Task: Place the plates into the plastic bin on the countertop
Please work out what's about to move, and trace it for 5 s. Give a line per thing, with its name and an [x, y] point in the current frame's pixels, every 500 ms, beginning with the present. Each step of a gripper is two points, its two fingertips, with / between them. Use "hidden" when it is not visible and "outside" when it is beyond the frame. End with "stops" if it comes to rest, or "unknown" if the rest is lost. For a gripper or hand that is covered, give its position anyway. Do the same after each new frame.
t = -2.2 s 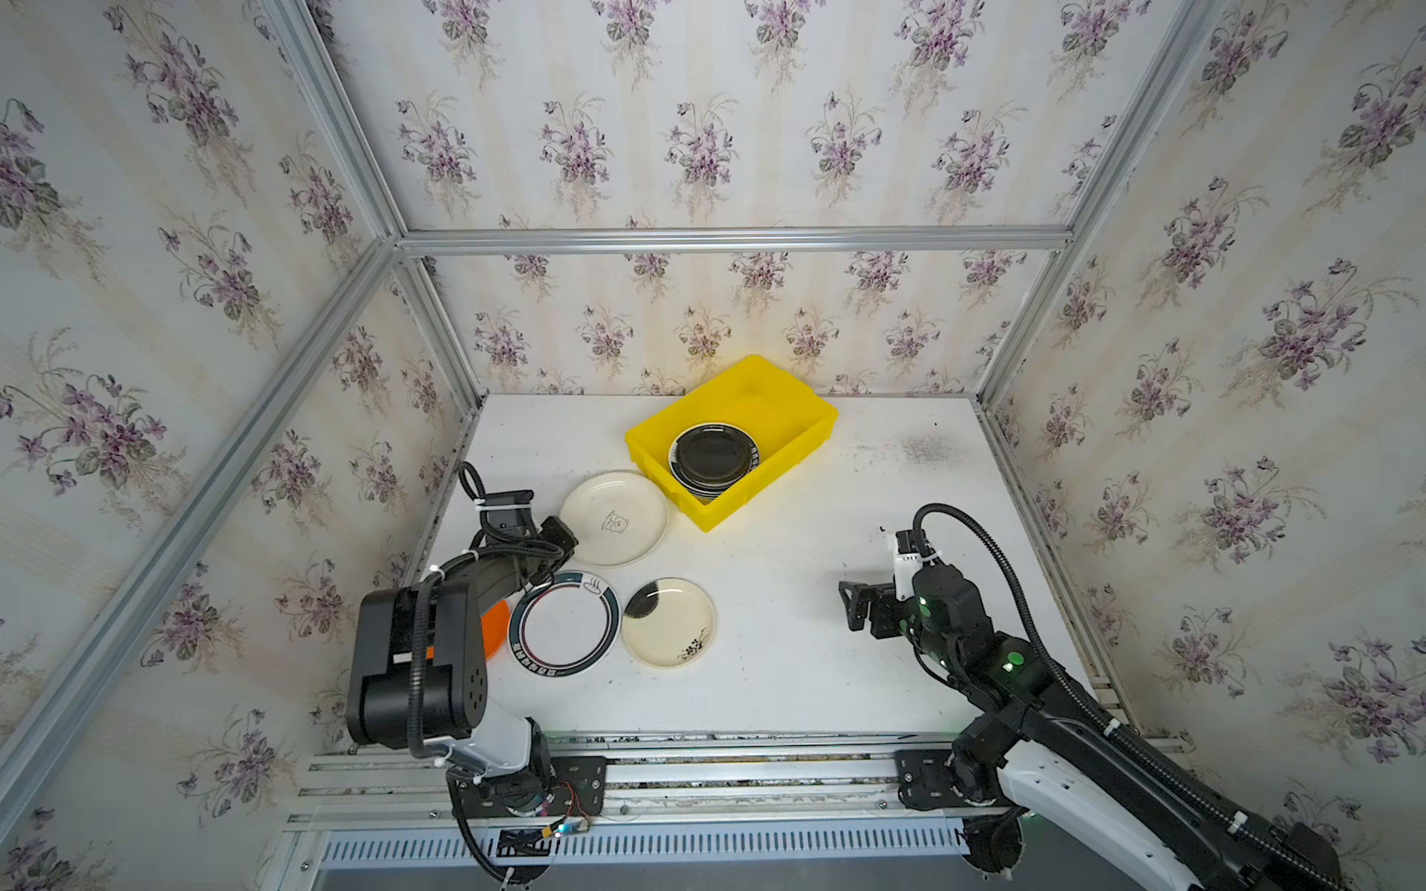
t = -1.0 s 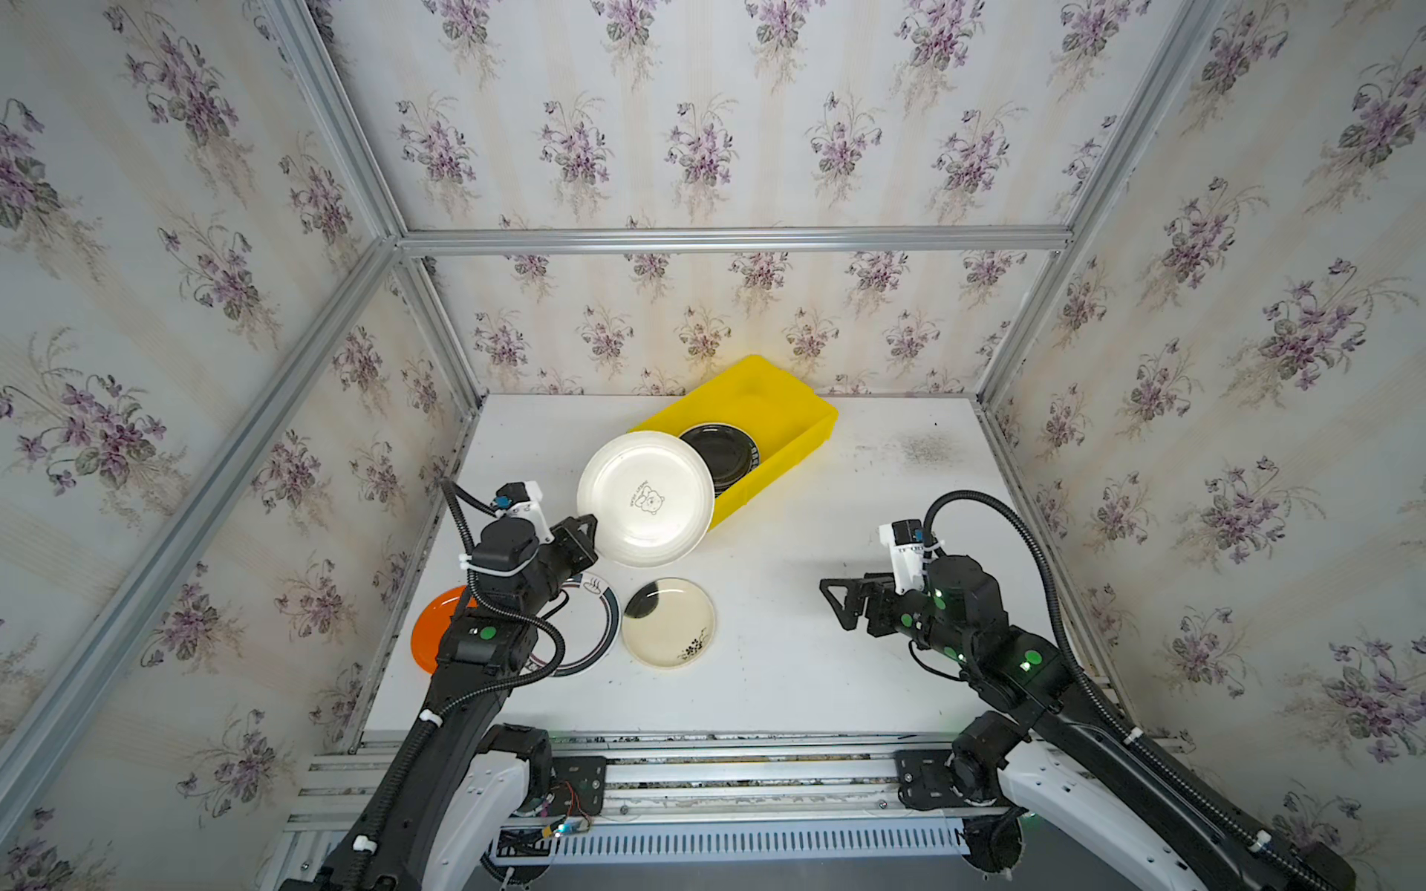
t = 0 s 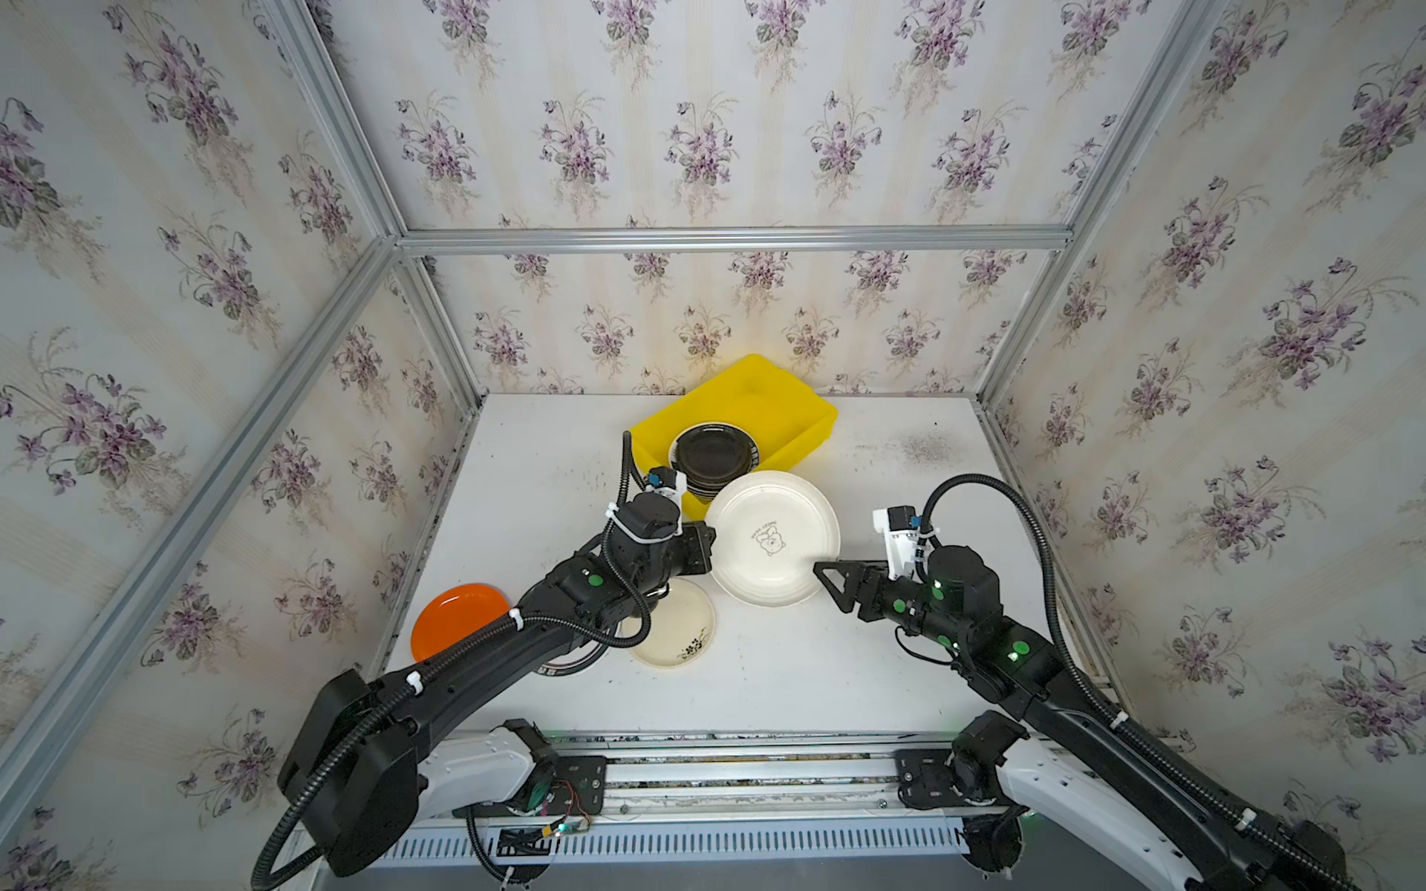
large white plate with bear drawing: [771, 537] [779, 539] [782, 548] [775, 544] [753, 499] [730, 475] [708, 454] [699, 434] [703, 439] stops
robot's left gripper: [710, 533]/[714, 532] [718, 533]/[722, 533] [697, 535]/[748, 535] [672, 531]/[725, 531] [650, 536]/[703, 536] [625, 540]/[682, 541] [609, 545]/[668, 545] [599, 545]/[659, 546] [596, 545]/[657, 546] [589, 524]/[653, 522] [580, 521]/[645, 519]
robot's right gripper: [815, 567]/[838, 565] [833, 565]/[837, 565] [838, 568]/[841, 569] [828, 553]/[831, 554] [810, 508]/[813, 508] [785, 482]/[788, 483] [760, 457]/[763, 457] [746, 443]/[749, 443] [752, 444]/[755, 444] [729, 441]/[761, 443] [740, 446]/[779, 448]

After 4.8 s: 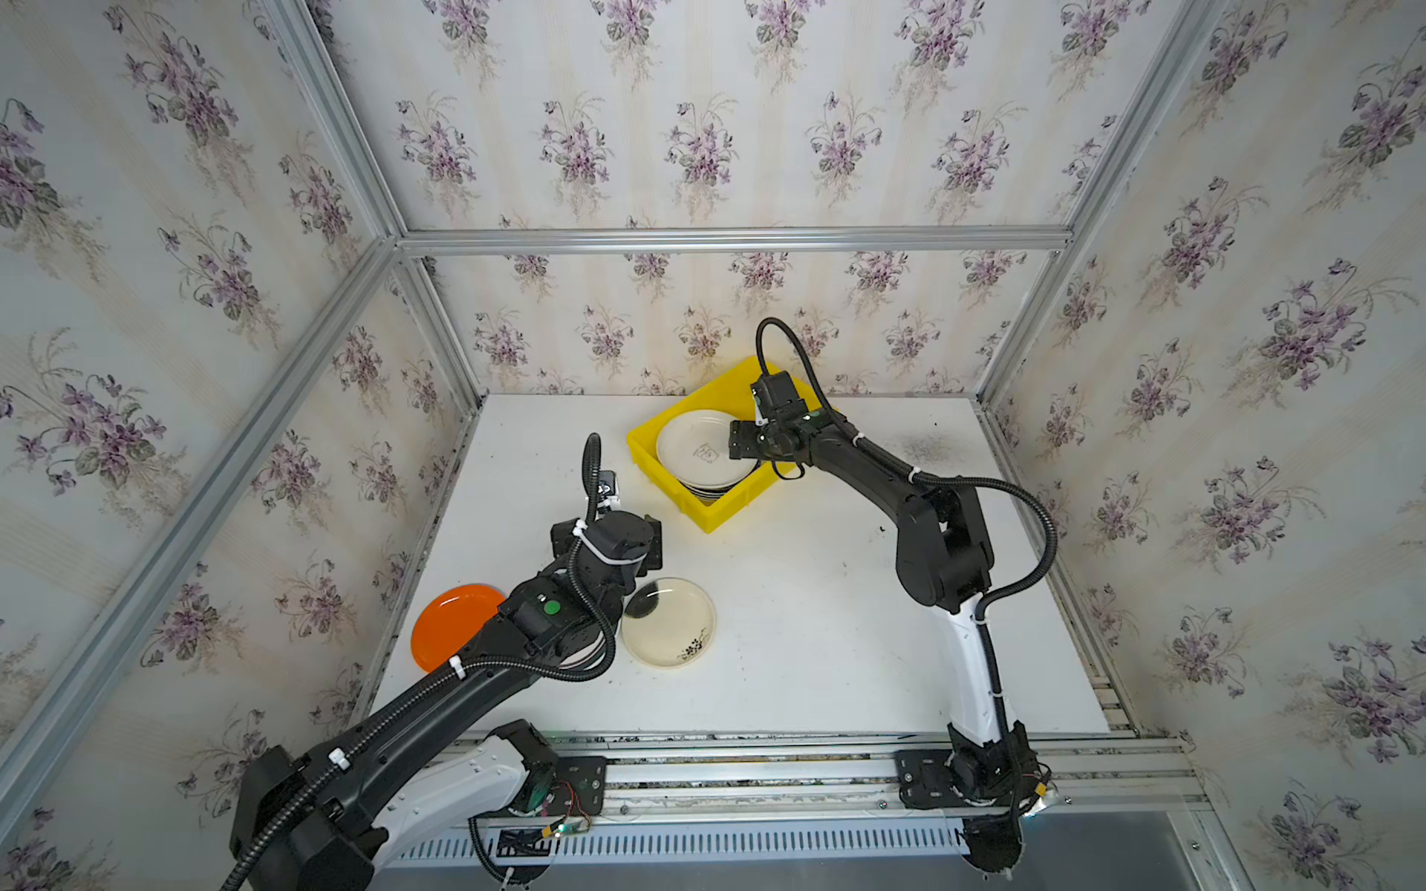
robot's left gripper: [581, 520]/[646, 518] [581, 521]/[646, 519] [587, 521]/[650, 521] [589, 520]/[651, 520] [589, 523]/[650, 525] [588, 524]/[649, 525] [588, 532]/[649, 532] [583, 549]/[644, 547] [600, 570]/[658, 573] [603, 583]/[661, 586] [600, 586]/[657, 588]
robot's right gripper: [731, 441]/[770, 443] [747, 435]/[787, 437] [757, 468]/[800, 465] [781, 496]/[824, 496] [782, 531]/[822, 533] [765, 560]/[804, 565] [740, 583]/[771, 586] [713, 596]/[738, 598] [707, 597]/[721, 598] [705, 602]/[714, 603] [705, 608]/[710, 608]

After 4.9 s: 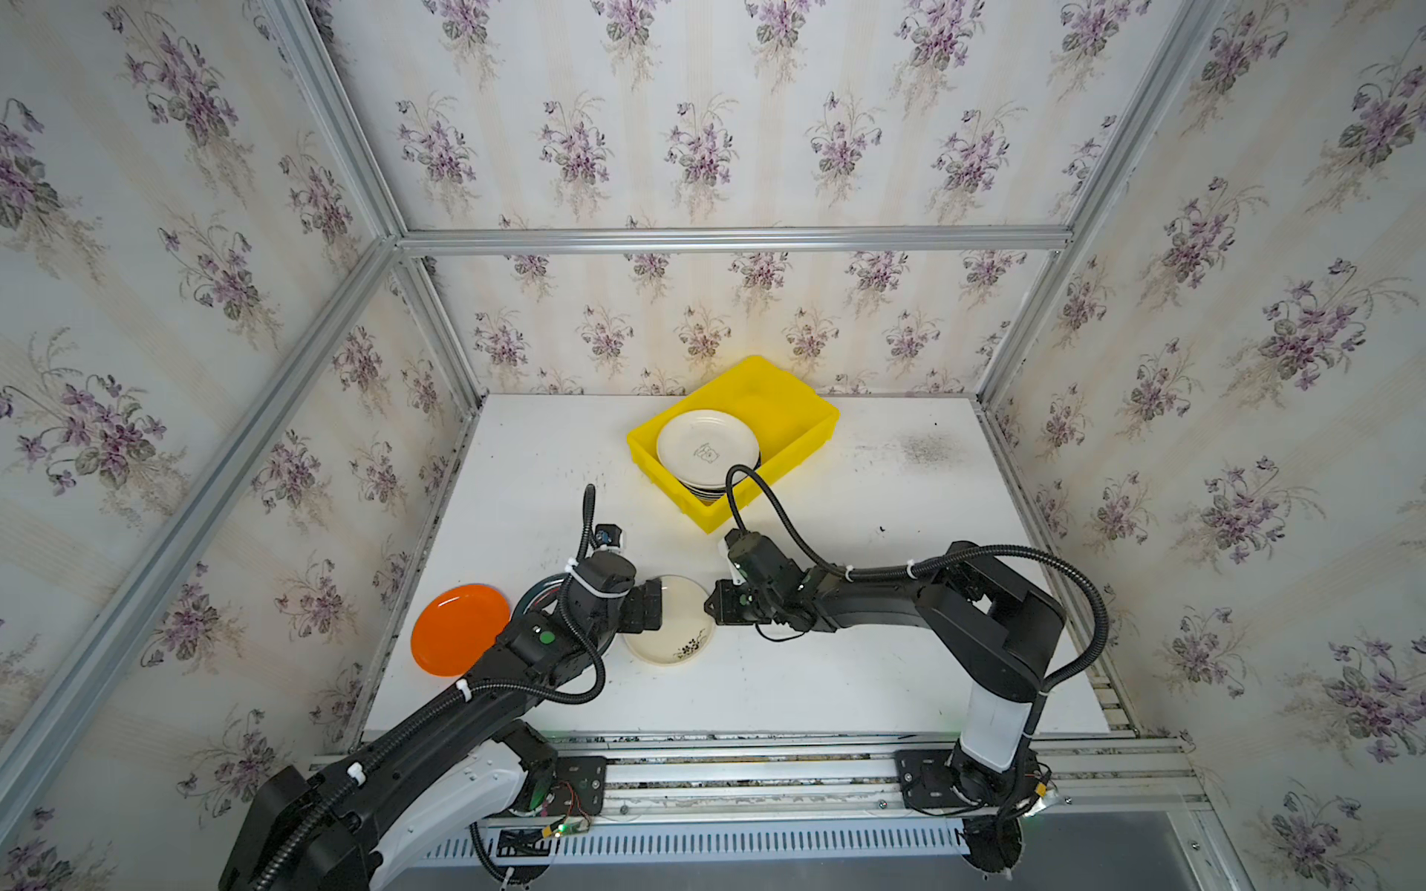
cream plate with dark patch: [666, 619] [677, 615] [716, 580] [755, 546] [728, 489] [706, 425] [705, 423] [709, 433] stops
robot's left gripper: [600, 585]/[658, 587] [603, 586]/[660, 587] [626, 591]/[680, 596] [641, 610]/[689, 614] [637, 610]/[684, 617] [619, 607]/[668, 606] [603, 609]/[656, 605] [583, 608]/[638, 598] [576, 613]/[630, 595] [565, 619]/[620, 601] [566, 641]/[621, 621]
robot's right gripper: [705, 607]/[712, 608] [715, 602]/[718, 602] [759, 596]/[763, 596] [800, 546]/[804, 546] [768, 485]/[772, 485] [740, 418]/[744, 418] [734, 417]/[738, 417] [714, 420]/[754, 422] [722, 428]/[774, 421] [739, 450]/[793, 440] [761, 489]/[815, 480]

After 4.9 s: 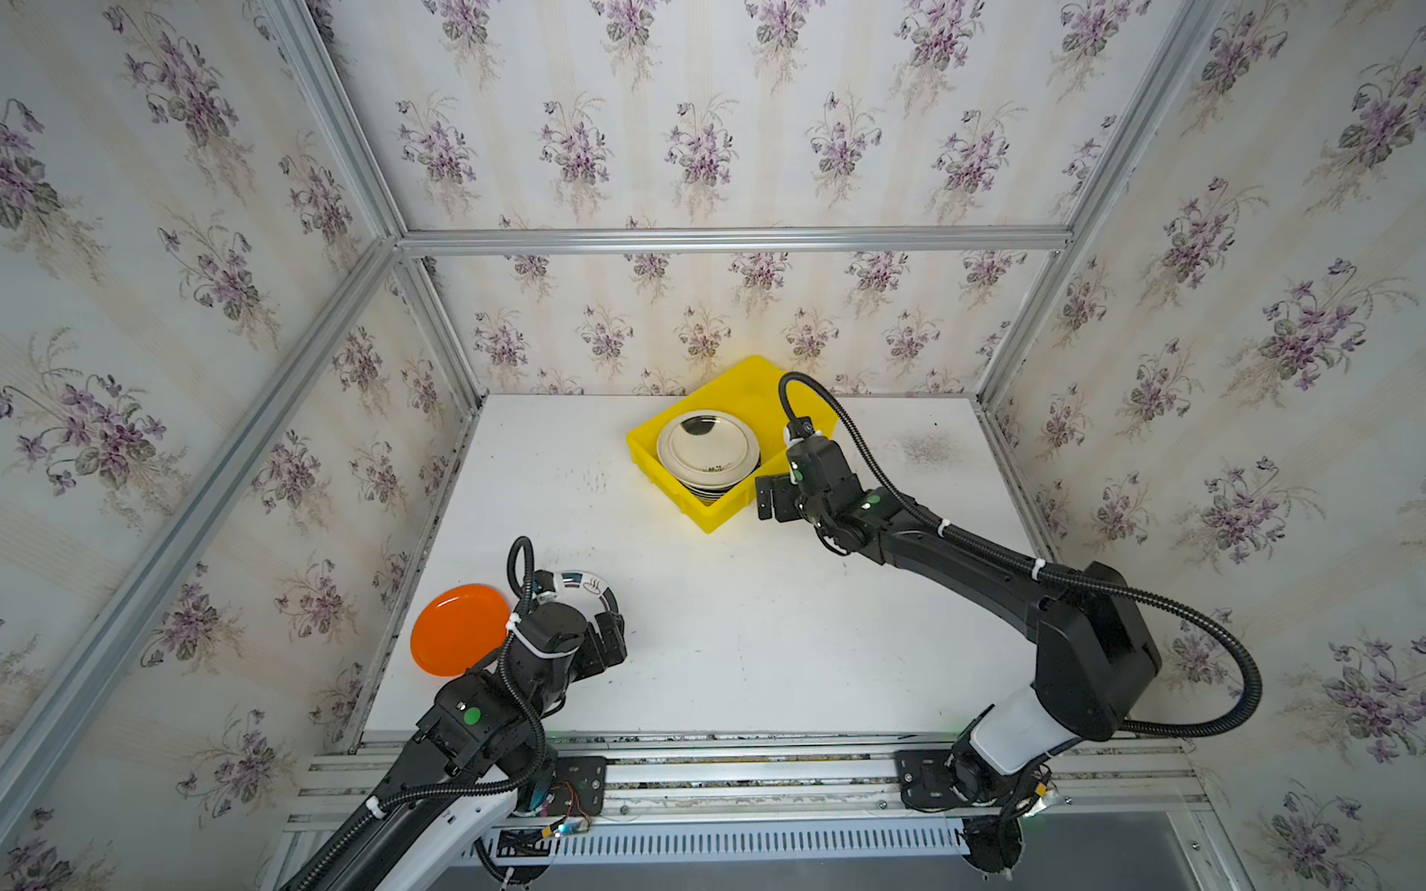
green-rimmed white plate: [564, 624] [564, 624] [564, 624] [567, 616] [572, 605] [579, 594] [608, 586] [635, 625] [639, 619] [646, 607] [653, 593]
robot's left gripper: [566, 638]/[622, 619] [555, 670]/[605, 634] [546, 690]/[590, 644] [541, 695]/[585, 648] [552, 668]/[591, 627] [565, 650]/[594, 624] [577, 642]/[587, 633] [579, 642]/[591, 632] [586, 640]/[595, 632] [599, 626]/[603, 623] [604, 608]/[608, 606]
robot's right gripper: [759, 484]/[813, 475] [762, 499]/[815, 494] [763, 503]/[814, 499] [763, 505]/[814, 502] [762, 512]/[812, 511] [760, 518]/[809, 517] stops

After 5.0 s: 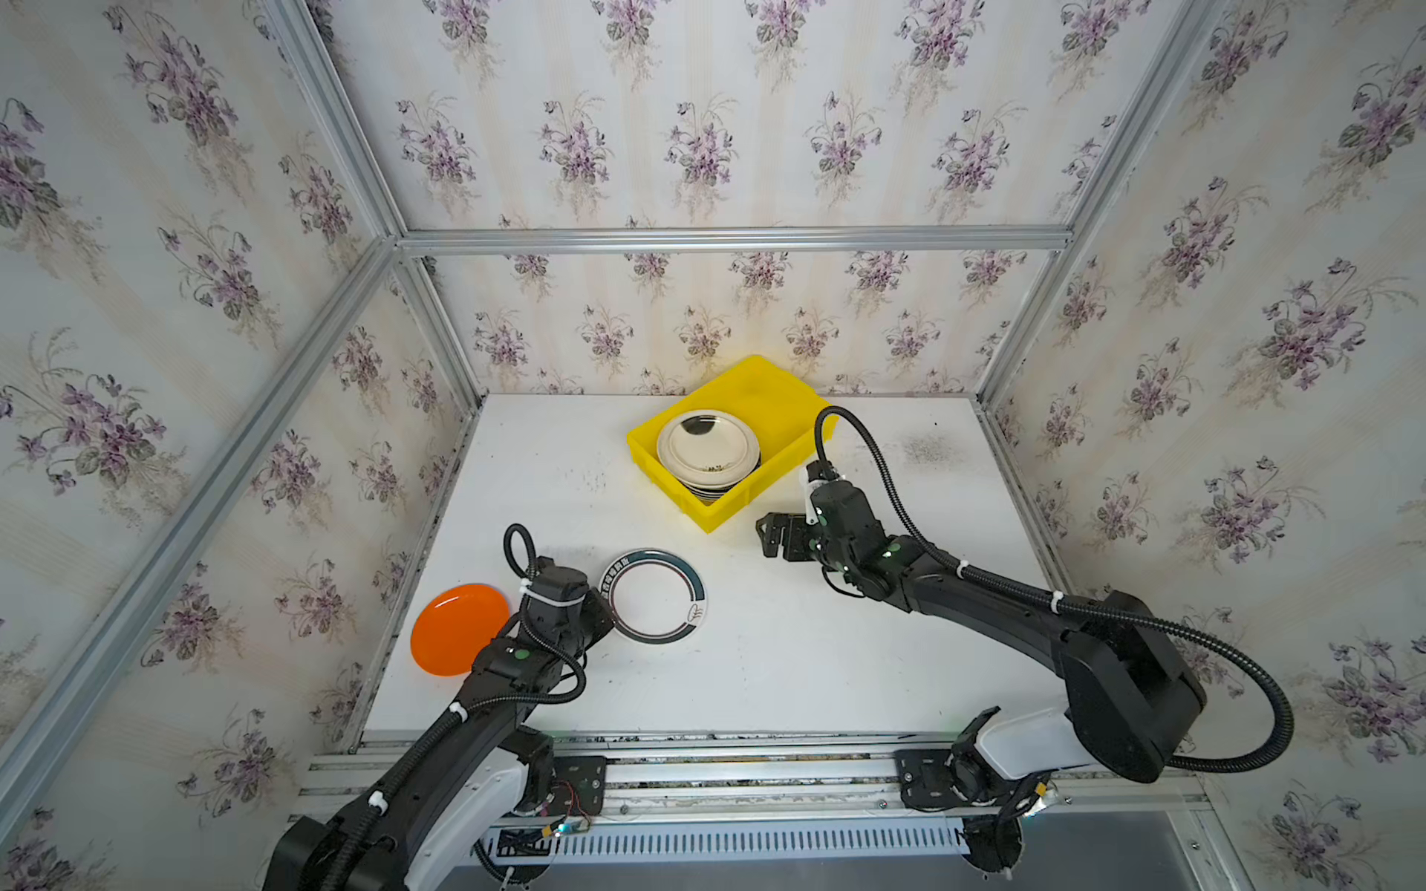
green-rimmed white plate: [653, 595] [656, 574] [661, 562] [679, 555] [705, 544] [715, 546] [749, 530] [753, 487] [749, 444] [734, 426] [710, 434]
robot's left gripper: [604, 610]/[607, 607] [605, 580]/[608, 579] [606, 561]/[609, 559] [627, 554]/[630, 553] [654, 540]/[656, 539] [654, 546]/[658, 544] [636, 558]/[676, 544] [625, 550]/[666, 535] [625, 578]/[666, 562] [618, 574]/[659, 558] [606, 569]/[648, 549]
robot's right gripper: [758, 524]/[807, 524] [753, 529]/[797, 533] [740, 526]/[772, 534] [739, 522]/[761, 531] [748, 528]/[760, 533] [754, 532]/[756, 533] [810, 521]/[813, 522] [830, 477]/[834, 478] [788, 425]/[792, 426] [771, 405]/[775, 406] [743, 410]/[747, 411]

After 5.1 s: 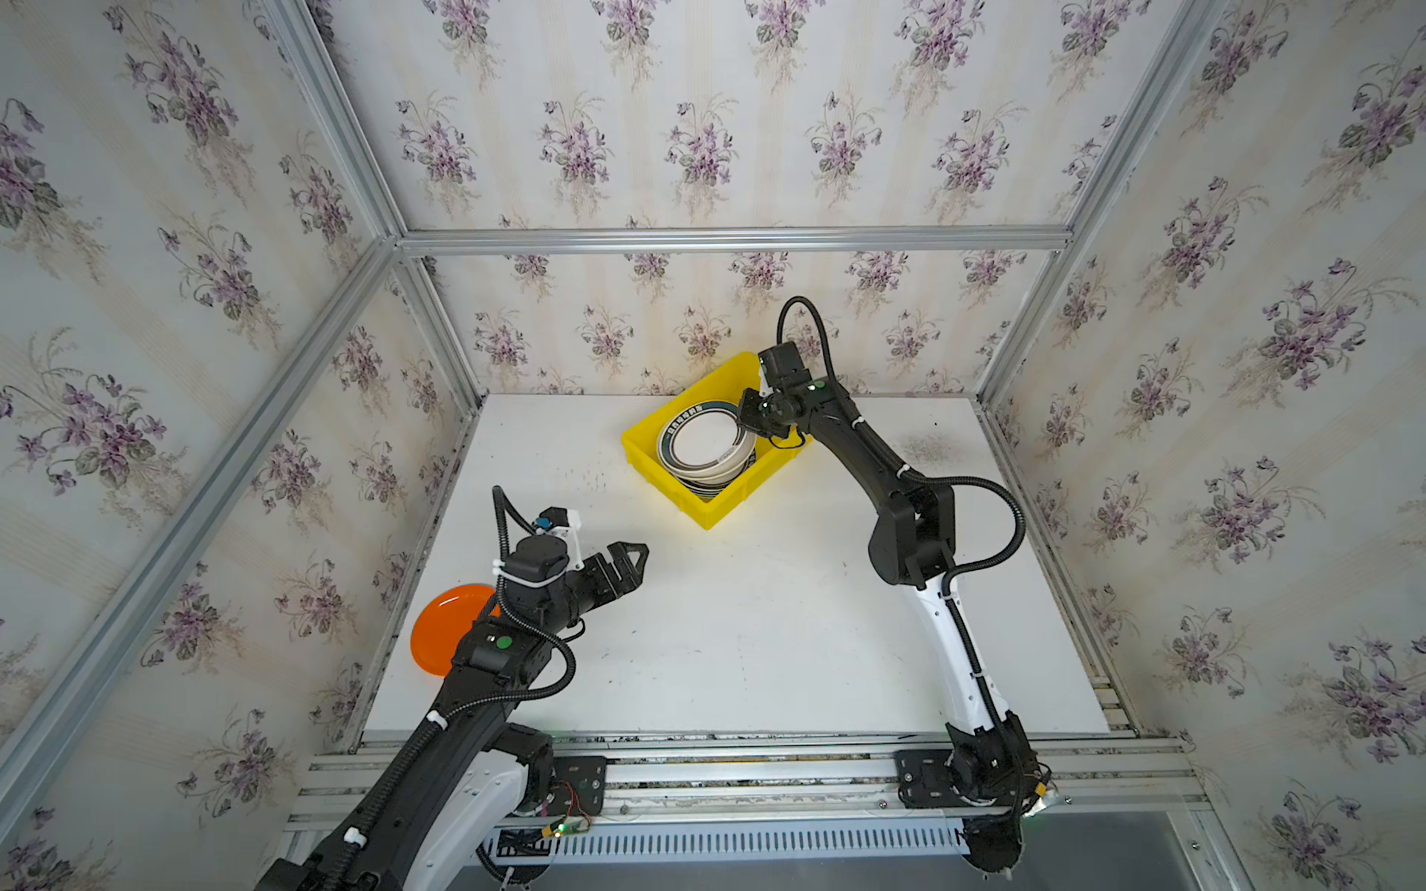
orange plate: [461, 630] [461, 630] [461, 630] [461, 630] [461, 630] [459, 628] [481, 635] [506, 635] [532, 613] [584, 595] [593, 593]
robot's left gripper: [604, 569]/[646, 549] [588, 581]/[634, 560] [532, 609]/[579, 571] [488, 625]/[531, 576] [484, 634]/[520, 581] [496, 635]/[527, 583] [514, 617]/[545, 570] [536, 603]/[567, 560] [569, 593]/[603, 555] [624, 583]/[662, 552] [577, 592]/[619, 556]
robot's right gripper: [739, 417]/[747, 420] [722, 406]/[770, 411] [747, 451]/[794, 454] [781, 470]/[829, 472] [801, 480]/[851, 481] [813, 491]/[865, 492] [810, 500]/[862, 501] [817, 507]/[869, 509] [831, 522]/[883, 526] stops

